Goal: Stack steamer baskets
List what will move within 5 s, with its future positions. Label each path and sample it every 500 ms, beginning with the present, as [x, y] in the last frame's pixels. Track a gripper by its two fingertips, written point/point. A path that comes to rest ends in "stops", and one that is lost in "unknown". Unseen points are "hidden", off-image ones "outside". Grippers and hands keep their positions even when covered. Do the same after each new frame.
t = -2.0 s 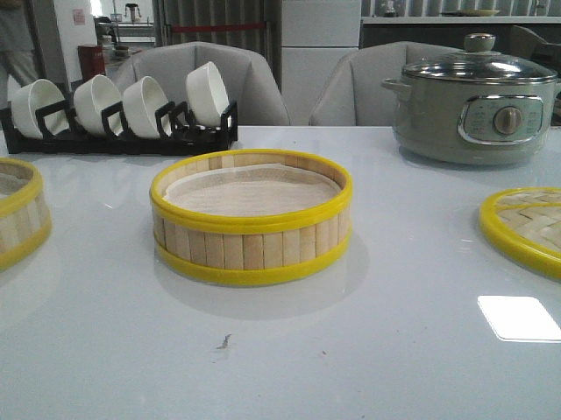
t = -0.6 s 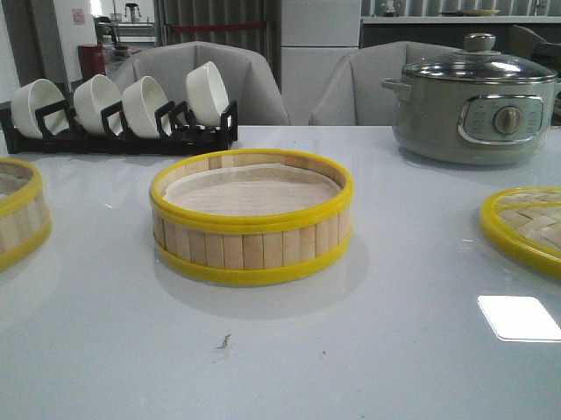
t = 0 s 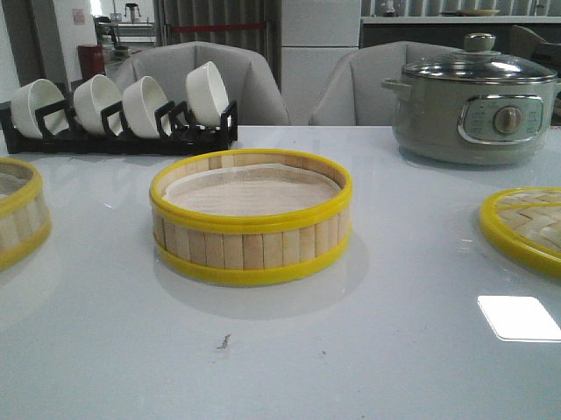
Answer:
yellow-rimmed bamboo steamer basket: [18, 213] [18, 213] [18, 213] [18, 213] [14, 204] [73, 189] [171, 171] [247, 162] stops
robot's left gripper: outside outside [1, 183]/[35, 188] [27, 214]/[59, 216] [31, 239]/[48, 241] [103, 135]/[117, 137] [295, 132]/[309, 134] [350, 180]/[364, 183] [351, 182]/[367, 186] [345, 152]/[377, 158] outside

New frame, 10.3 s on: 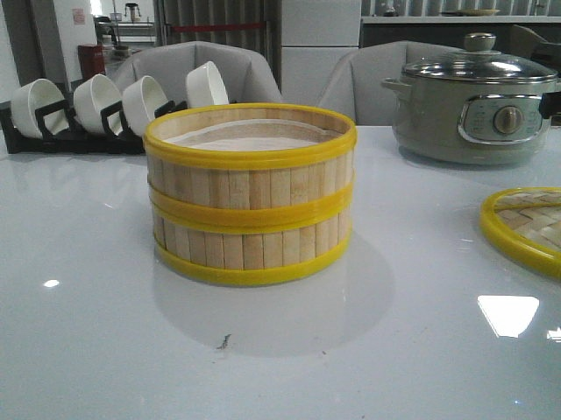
woven bamboo steamer lid: [530, 230] [530, 230] [530, 230] [529, 231] [516, 208] [468, 118] [381, 123] [295, 128] [261, 131] stops
robot's right gripper: outside outside outside outside outside [468, 18]/[493, 17] outside [258, 35]/[271, 36] [255, 45]/[268, 46] [256, 26]/[270, 27] outside

